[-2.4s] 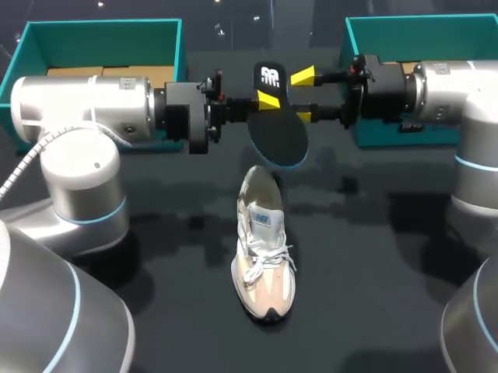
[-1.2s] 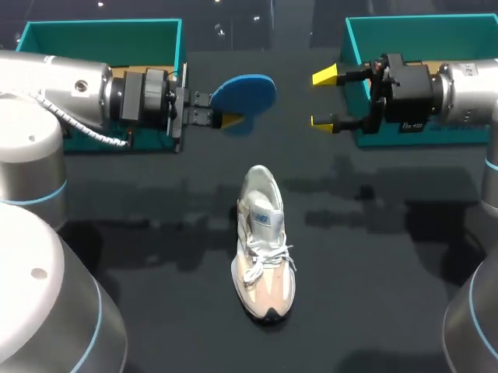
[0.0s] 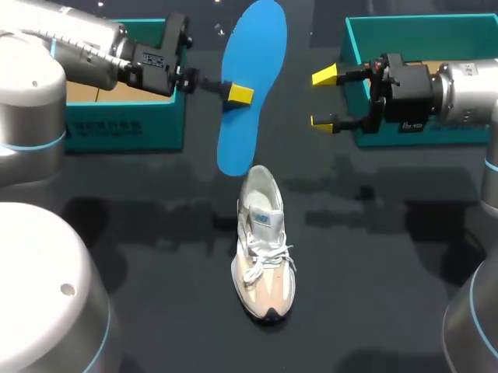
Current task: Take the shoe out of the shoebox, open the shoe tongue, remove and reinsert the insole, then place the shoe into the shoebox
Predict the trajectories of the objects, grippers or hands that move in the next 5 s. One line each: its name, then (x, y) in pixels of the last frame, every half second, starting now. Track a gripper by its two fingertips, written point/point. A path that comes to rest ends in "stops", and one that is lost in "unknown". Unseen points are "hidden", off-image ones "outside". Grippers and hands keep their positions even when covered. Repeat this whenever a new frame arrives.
black and blue insole: (251, 88) (254, 104) (257, 124) (258, 124) stops
robot's left gripper: (251, 96)/(251, 97) (258, 104)/(259, 103) (261, 115)/(262, 113) (266, 117)/(266, 115) stops
robot's right gripper: (311, 82)/(310, 118) (311, 82)/(310, 118) (309, 86)/(311, 121) (307, 68)/(324, 104) (285, 44)/(320, 80) (247, 54)/(298, 73) (225, 75)/(281, 79) (216, 83)/(273, 80) (214, 75)/(272, 76) (246, 61)/(302, 72) (276, 64)/(325, 89)

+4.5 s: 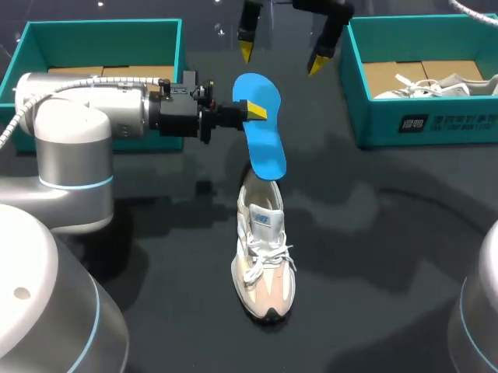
black and blue insole: (261, 126) (261, 126) (261, 126) (260, 122) (257, 116) (255, 111) (244, 90) (235, 75) (232, 75) (231, 92) (232, 102)
robot's left gripper: (266, 117)/(266, 115) (266, 117)/(266, 115) (266, 117)/(266, 115) (266, 117)/(266, 115) (266, 117)/(266, 115) (261, 108)/(261, 106) (252, 97)/(253, 97) (243, 91)/(244, 92) (243, 92)/(244, 94) (238, 103)/(238, 106) (237, 103)/(237, 106)
robot's right gripper: (246, 61)/(302, 72) (276, 64)/(325, 89) (288, 76)/(326, 108) (297, 93)/(323, 129) (304, 101)/(316, 138) (311, 107)/(314, 145) stops

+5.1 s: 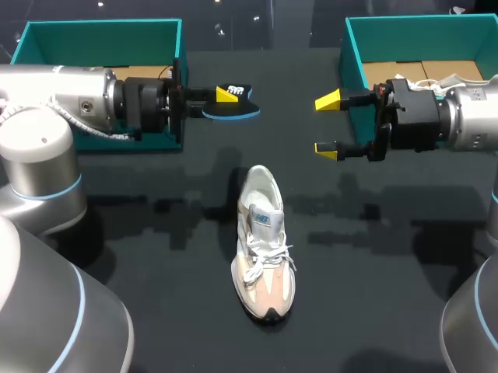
black and blue insole: (232, 103) (233, 105) (252, 106) (263, 106) (271, 105) (276, 106) (280, 107) (282, 108) (289, 107) (296, 102) (298, 98)
robot's left gripper: (237, 103)/(237, 106) (238, 98)/(238, 101) (255, 100)/(255, 102) (267, 99)/(267, 101) (275, 96)/(275, 98) (282, 98)/(282, 100) (283, 99)/(283, 101) (284, 101)/(283, 105) (256, 97)/(247, 129) (242, 92)/(229, 133) (235, 92)/(221, 136)
robot's right gripper: (314, 107)/(314, 145) (314, 107)/(314, 145) (313, 107)/(313, 143) (300, 103)/(301, 135) (284, 102)/(285, 132) (274, 110)/(275, 126) (270, 112)/(271, 123) (271, 116)/(271, 118) (283, 116)/(283, 118) (287, 113)/(287, 114) (290, 108)/(290, 109)

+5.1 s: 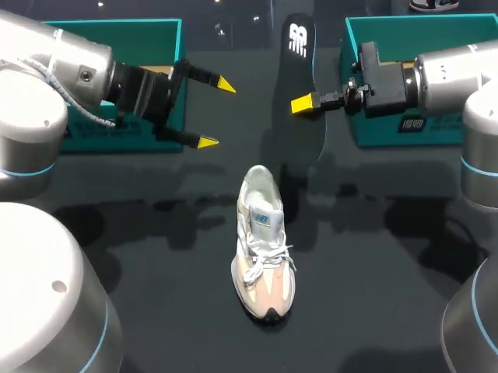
black and blue insole: (299, 97) (299, 98) (296, 102) (282, 110) (275, 111) (265, 114) (262, 117) (260, 118) (259, 122) (259, 128) (260, 132)
robot's left gripper: (232, 96)/(218, 141) (218, 110)/(204, 153) (216, 126)/(206, 165) (217, 155)/(209, 193) (216, 161)/(208, 198) (227, 177)/(218, 212) (231, 183)/(222, 216) stops
robot's right gripper: (291, 108)/(291, 109) (291, 115)/(291, 115) (288, 122)/(288, 122) (275, 130)/(276, 130) (266, 131)/(266, 131) (260, 133)/(260, 133) (255, 137)/(255, 136) (253, 137)/(253, 137) (251, 141)/(251, 141) (252, 149)/(252, 148) (252, 153)/(252, 152)

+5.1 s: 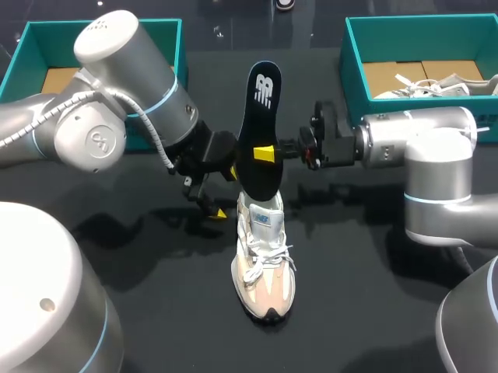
black and blue insole: (260, 133) (261, 143) (258, 151) (258, 163) (257, 178) (257, 186) (259, 184) (259, 187) (260, 199) (260, 210) (259, 216)
robot's right gripper: (253, 153)/(253, 152) (254, 162)/(254, 161) (251, 172)/(251, 171) (251, 184)/(251, 183) (251, 203)/(251, 202) (250, 209)/(250, 208) (248, 202)/(249, 200) (250, 186)/(251, 183) (253, 189)/(253, 189) (249, 211)/(249, 210) (248, 197)/(249, 196)

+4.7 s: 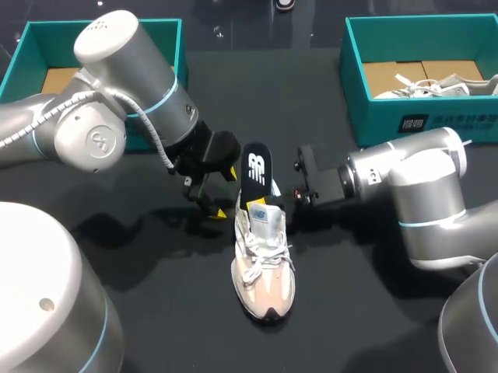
black and blue insole: (258, 211) (259, 218) (260, 226) (262, 231) (262, 232) (263, 237) (263, 242) stops
robot's left gripper: (231, 184)/(222, 217) (231, 184)/(222, 217) (231, 184)/(222, 217) (231, 184)/(222, 217) (231, 184)/(222, 217) (231, 184)/(222, 217) (231, 184)/(222, 217) (231, 184)/(222, 217) (231, 182)/(222, 215) (217, 171)/(203, 204) (199, 158)/(181, 190)
robot's right gripper: (247, 209)/(247, 209) (251, 190)/(252, 188) (250, 192)/(250, 192) (248, 205)/(248, 205) (251, 187)/(252, 186) (251, 206)/(251, 206) (249, 194)/(252, 193) (253, 196)/(253, 196) (250, 197)/(255, 195) (270, 192)/(275, 191) (294, 188)/(300, 190)

